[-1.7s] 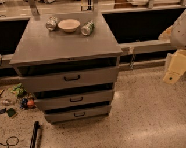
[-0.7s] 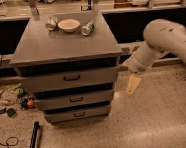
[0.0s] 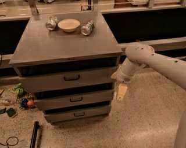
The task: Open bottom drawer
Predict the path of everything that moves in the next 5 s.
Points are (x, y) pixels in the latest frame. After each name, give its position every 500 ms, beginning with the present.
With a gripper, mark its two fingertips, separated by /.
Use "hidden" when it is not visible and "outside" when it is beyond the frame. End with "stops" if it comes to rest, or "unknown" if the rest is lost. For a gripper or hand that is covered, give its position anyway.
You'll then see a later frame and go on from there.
robot gripper with yellow fingers: (112, 77)/(119, 99) (108, 84)/(115, 110) (105, 91)/(111, 116) (102, 96)/(107, 121) (99, 101)/(103, 125) (99, 105)/(104, 128) (99, 106)/(105, 127) (98, 105)/(105, 126) (97, 104)/(104, 125) (96, 103)/(103, 124) (96, 104)/(103, 122)

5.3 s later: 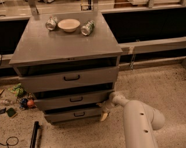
gray drawer with black handle: (78, 113) (78, 114) (78, 116) stops
robot gripper with yellow fingers: (97, 104)/(102, 121) (98, 107)/(100, 118) (99, 113)/(100, 119) (99, 114)/(100, 120) (99, 115)/(99, 120) (97, 115)/(98, 121) (95, 108)/(99, 126) (96, 112)/(97, 120) (97, 113)/(98, 115) (97, 112)/(98, 113) (96, 111)/(97, 112)

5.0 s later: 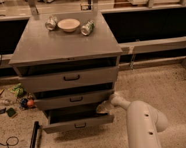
gray drawer with black handle: (78, 118) (78, 118) (78, 118) (78, 119) (79, 121) (79, 123) (79, 124) stops
robot gripper with yellow fingers: (96, 111)/(97, 112) (95, 112)/(96, 114) (94, 114)/(94, 115) (93, 116)/(94, 117) (93, 119)/(94, 121) (93, 123)/(94, 124) (93, 125)/(93, 126) (93, 126)/(93, 128) stops

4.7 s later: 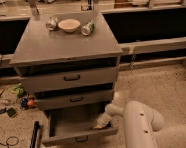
robot gripper with yellow fingers: (93, 127)/(93, 128) (93, 127)/(93, 128) (93, 127)/(93, 128) (93, 127)/(93, 128) (93, 127)/(93, 128) (93, 127)/(93, 128) (93, 125)/(93, 128) (93, 121)/(93, 128) (94, 115)/(94, 129) stops

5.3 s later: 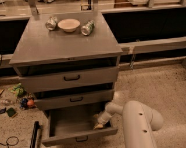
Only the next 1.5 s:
robot gripper with yellow fingers: (94, 116)/(94, 129) (94, 122)/(94, 128) (96, 123)/(97, 126) (99, 122)/(99, 125)

